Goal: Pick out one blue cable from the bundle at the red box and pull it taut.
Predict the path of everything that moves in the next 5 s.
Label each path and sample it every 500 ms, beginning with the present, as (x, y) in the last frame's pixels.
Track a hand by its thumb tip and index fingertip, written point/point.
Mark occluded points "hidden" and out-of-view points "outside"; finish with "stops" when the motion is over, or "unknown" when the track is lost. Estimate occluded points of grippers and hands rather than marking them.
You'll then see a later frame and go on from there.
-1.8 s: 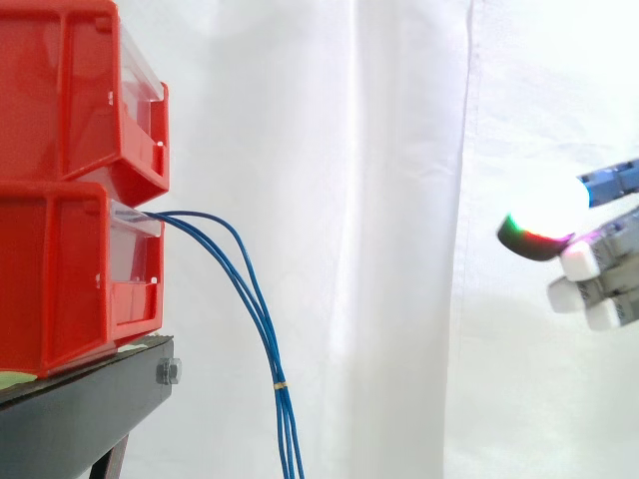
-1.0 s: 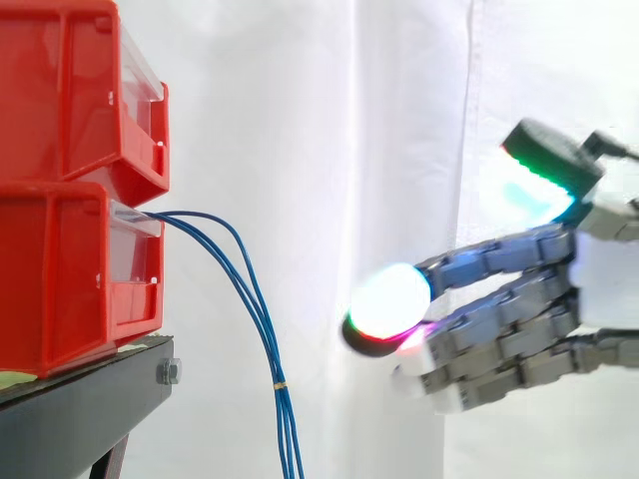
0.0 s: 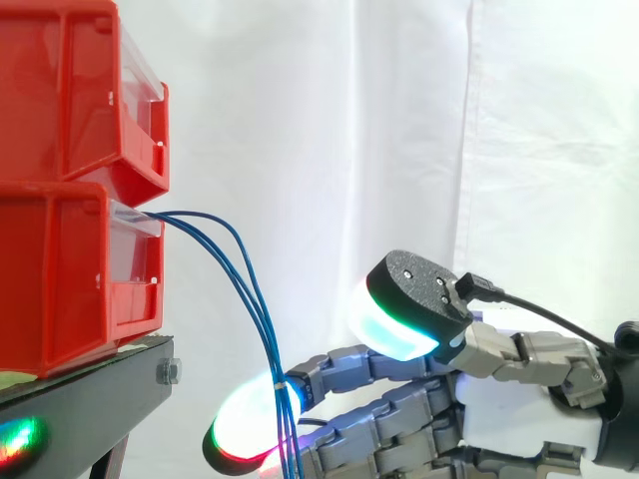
blue cable bundle: (257, 309) (260, 309) (263, 308) (267, 307) (281, 308) (296, 309) (299, 309) (302, 309) (324, 294) (348, 278) (357, 276)
five-fingered robot hand: (371, 317)/(240, 429) (353, 337)/(238, 429) (337, 353)/(238, 425) (330, 354)/(245, 416) (331, 355)/(263, 406) (331, 344)/(280, 388) (322, 322)/(283, 366) (313, 301)/(285, 344) (334, 287)/(311, 324) (361, 280)/(340, 308) (377, 284)/(352, 307)

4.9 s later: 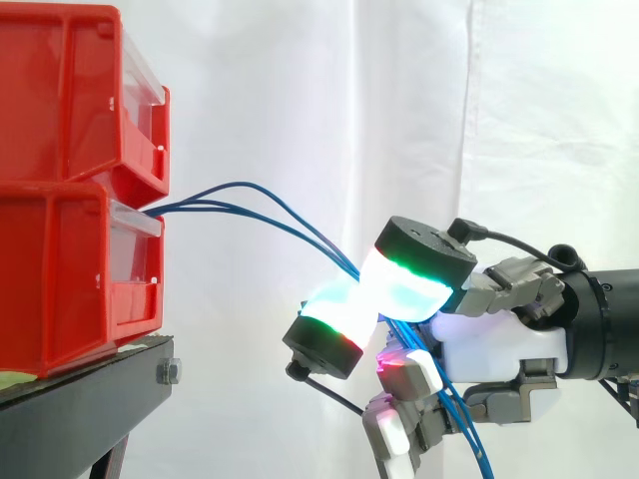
blue cable bundle: (357, 275) (356, 277) (354, 278) (353, 279) (352, 279) (346, 283) (345, 286) (343, 288) (351, 287) (358, 286) (363, 281)
five-fingered robot hand: (378, 286)/(352, 306) (374, 277)/(352, 308) (369, 267)/(352, 310) (363, 254)/(351, 311) (353, 236)/(347, 310) (353, 260)/(341, 313) (353, 265)/(339, 315) (352, 269)/(336, 316) (360, 270)/(339, 311) (367, 271)/(342, 306) (372, 257)/(344, 298)

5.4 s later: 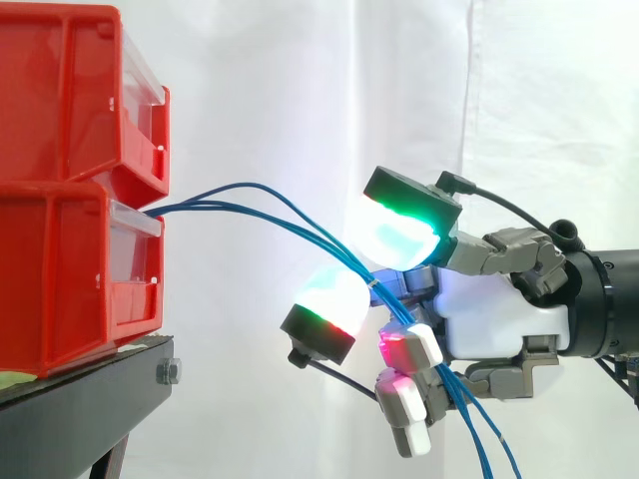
blue cable bundle: (366, 274) (371, 270) (376, 266) (385, 266) (385, 274) (385, 280) (385, 282) (385, 278) (386, 272) (390, 276) (398, 275)
five-fingered robot hand: (374, 237)/(344, 289) (377, 233)/(345, 281) (379, 229)/(346, 272) (355, 213)/(346, 270) (365, 235)/(354, 283) (374, 250)/(358, 290) (383, 255)/(359, 293) (383, 251)/(359, 292) (379, 234)/(355, 293) (388, 245)/(362, 293) (406, 255)/(378, 288)

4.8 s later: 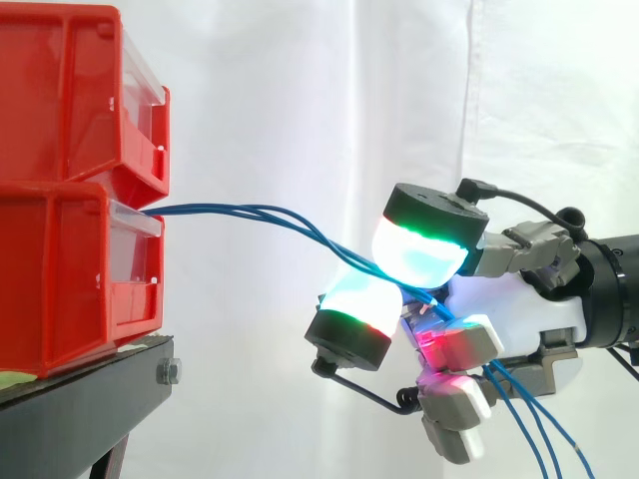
blue cable bundle: (394, 280) (404, 267) (405, 266) (405, 265) (405, 265) (405, 265) (402, 260) (396, 253) (391, 246) stops
five-fingered robot hand: (396, 257)/(372, 292) (419, 250)/(387, 282) (406, 233)/(386, 285) (406, 231)/(386, 283) (413, 239)/(386, 280) (420, 246)/(387, 277) (426, 252)/(389, 274) (431, 256)/(391, 270) (435, 260)/(393, 267) (436, 261)/(393, 266) (438, 265)/(391, 265)

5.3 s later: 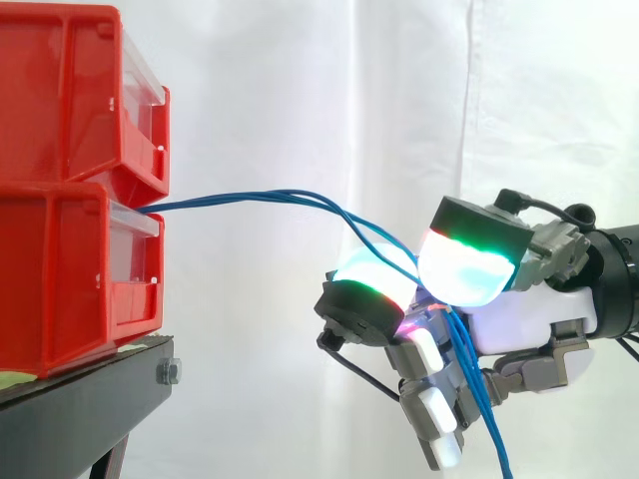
blue cable bundle: (382, 247) (384, 243) (391, 254) (388, 263) (384, 271) (402, 277) (408, 274) (415, 265) (419, 255) (415, 261) (409, 255)
five-fingered robot hand: (443, 275)/(388, 265) (443, 273)/(377, 263) (411, 231)/(370, 263) (426, 249)/(388, 290) (440, 266)/(405, 316) (456, 273)/(426, 327) (459, 271)/(433, 327) (462, 265)/(439, 320) (449, 244)/(425, 290) (432, 249)/(413, 287) (415, 237)/(400, 280)

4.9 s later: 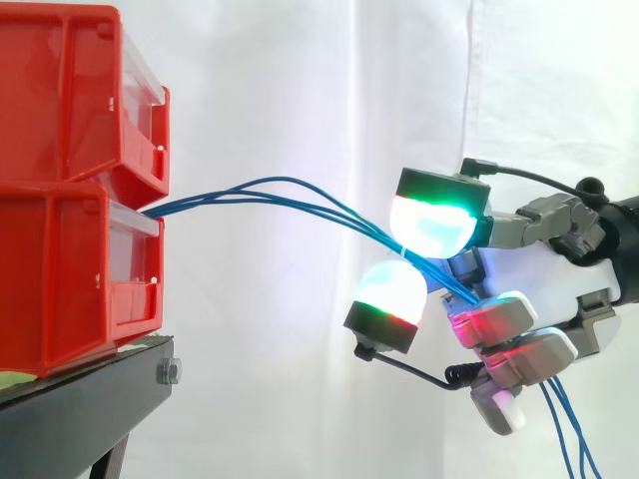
blue cable bundle: (407, 253) (413, 257) (410, 248) (412, 247) (413, 246) (413, 245) (413, 245) (413, 245) (418, 257) (423, 252) (427, 243)
five-fingered robot hand: (416, 237)/(401, 282) (417, 241)/(396, 272) (429, 242)/(401, 269) (395, 215)/(403, 271) (400, 220)/(404, 270) (402, 219)/(402, 272) (403, 217)/(400, 275) (403, 215)/(398, 278) (408, 231)/(398, 276) (416, 227)/(403, 268) (425, 218)/(409, 258)

